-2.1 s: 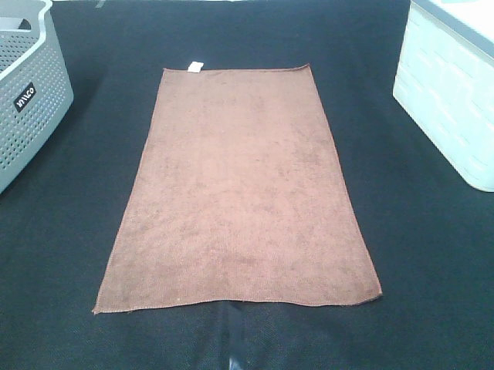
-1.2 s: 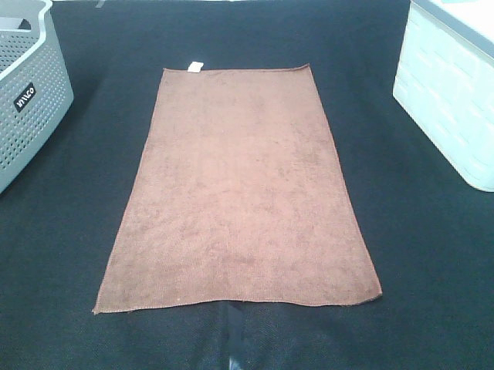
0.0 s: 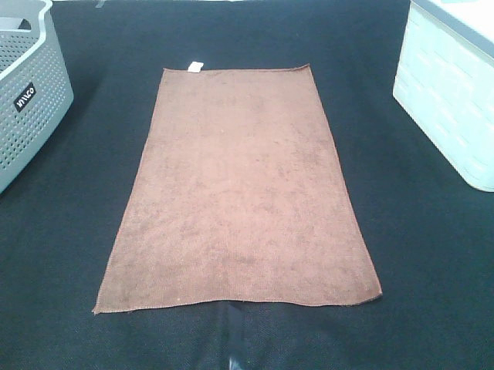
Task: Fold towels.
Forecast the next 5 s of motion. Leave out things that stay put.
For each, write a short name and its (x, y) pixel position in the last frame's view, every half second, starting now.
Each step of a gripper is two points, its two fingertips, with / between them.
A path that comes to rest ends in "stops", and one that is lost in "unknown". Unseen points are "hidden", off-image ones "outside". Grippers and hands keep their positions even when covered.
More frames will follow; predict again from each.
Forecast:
left gripper: outside outside outside outside outside outside (75, 224)/(42, 246) (109, 261)/(76, 280) (125, 264)/(101, 280) (135, 266)/(125, 275) (134, 270)/(132, 275)
right gripper: outside outside outside outside outside outside (392, 221)/(447, 242) (361, 238)/(409, 260) (344, 251)/(383, 270) (340, 259)/(356, 269) (342, 266)/(345, 271)

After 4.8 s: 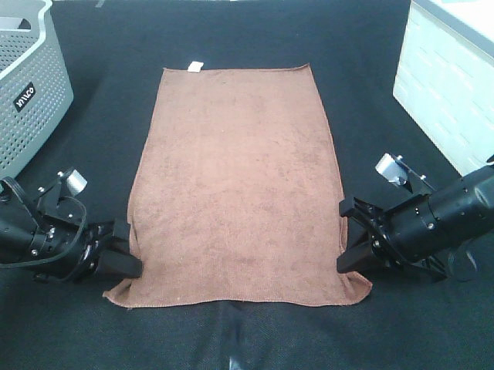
brown towel: (237, 193) (235, 206) (233, 219) (231, 200) (232, 168) (233, 144) (233, 132) (233, 135) (233, 138) stops
left gripper: (141, 267)/(139, 272) (124, 274)/(122, 279) (106, 280)/(104, 286) (103, 240)/(101, 245) (132, 151)/(128, 155) (151, 94)/(147, 98) (160, 80)/(155, 83) (165, 92)/(151, 101) (171, 105)/(146, 118) (172, 108)/(139, 126) (151, 140)/(112, 160)
right gripper: (337, 264)/(340, 269) (348, 268)/(351, 273) (359, 271)/(362, 277) (357, 223)/(361, 227) (333, 131)/(337, 134) (317, 81)/(321, 83) (311, 80)/(316, 82) (309, 84)/(323, 89) (308, 87)/(331, 96) (311, 92)/(343, 103) (324, 134)/(360, 144)

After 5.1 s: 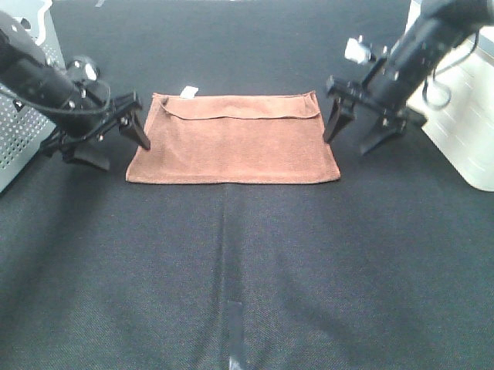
left gripper: (148, 146)/(108, 166) (158, 148)/(117, 164) (162, 154)/(126, 169) (147, 166)/(132, 173) (134, 164)/(130, 166) (131, 145)/(127, 147) (137, 134)/(125, 138) (150, 131)/(124, 137) (163, 127)/(124, 137) (171, 130)/(125, 145) (163, 135)/(131, 144)
right gripper: (326, 140)/(362, 151) (319, 144)/(354, 154) (313, 160)/(342, 166) (319, 165)/(332, 168) (328, 166)/(332, 168) (329, 148)/(333, 150) (324, 139)/(334, 142) (315, 137)/(336, 144) (305, 136)/(338, 145) (309, 127)/(344, 136) (311, 123)/(346, 132)

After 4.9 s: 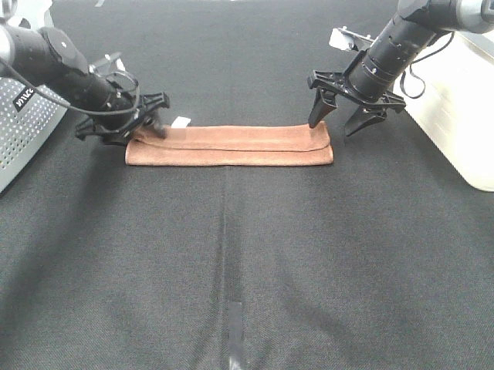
brown towel: (229, 145) (227, 144) (212, 134) (236, 135) (251, 142) stops
left gripper: (164, 135)/(129, 144) (151, 136)/(147, 138) (152, 91)/(147, 95) (226, 90)/(222, 94) (271, 98)/(241, 120) (254, 72)/(218, 98) (190, 24)/(156, 51) (187, 25)/(153, 51) (174, 18)/(137, 37) (168, 14)/(128, 30) outside
right gripper: (310, 125)/(346, 133) (312, 113)/(347, 124) (308, 103)/(345, 115) (309, 102)/(345, 113) (309, 104)/(346, 115) (281, 91)/(314, 109) (225, 85)/(253, 109) (254, 114)/(281, 131) (281, 103)/(313, 117) (309, 69)/(348, 81) (350, 30)/(398, 42)

